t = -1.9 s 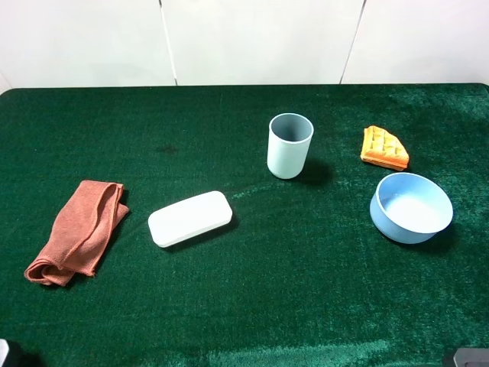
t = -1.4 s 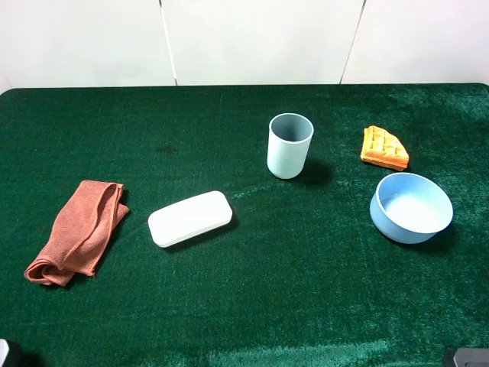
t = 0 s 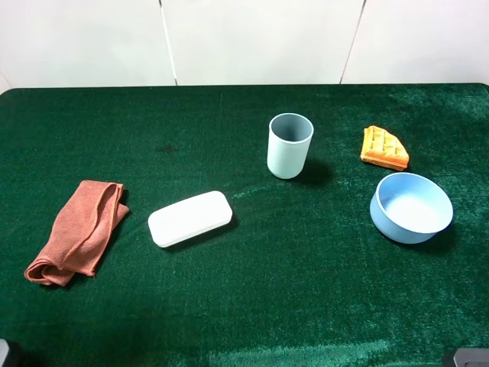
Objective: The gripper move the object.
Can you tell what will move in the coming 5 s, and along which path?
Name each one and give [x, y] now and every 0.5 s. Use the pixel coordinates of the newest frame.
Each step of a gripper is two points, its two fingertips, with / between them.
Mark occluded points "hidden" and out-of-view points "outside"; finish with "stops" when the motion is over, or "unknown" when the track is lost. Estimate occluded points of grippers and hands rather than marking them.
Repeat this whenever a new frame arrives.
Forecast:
black robot gripper: outside outside [140, 136]/[133, 96] [165, 173]/[157, 131] [198, 221]/[188, 178] [202, 241]/[191, 197] [197, 251]/[187, 205] [196, 253]/[186, 210] [196, 245]/[188, 213] [195, 242]/[188, 215] [196, 232]/[189, 204]

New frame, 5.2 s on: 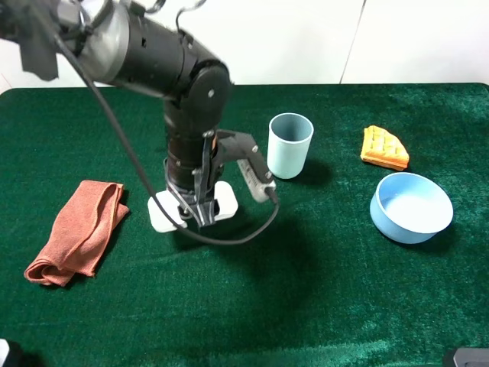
white rectangular case: [193, 206] [240, 184] [307, 190] [314, 201] [318, 203] [318, 208] [317, 212] stops
black robot gripper: [196, 223]/[189, 195] [244, 202]/[237, 172] [309, 208]/[305, 177] [316, 219]/[311, 189] [320, 221]/[316, 192] [320, 225]/[316, 197] [319, 229]/[315, 201] [318, 232]/[313, 200] [318, 237]/[312, 196] [322, 236]/[313, 188] [329, 206]/[319, 158]

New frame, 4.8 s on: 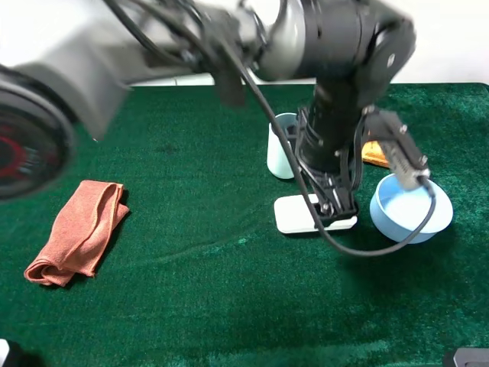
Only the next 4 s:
black robot gripper: [326, 226]/[317, 177] [330, 168]/[319, 119] [238, 171]/[232, 119] [103, 219]/[118, 170] outside outside outside outside outside

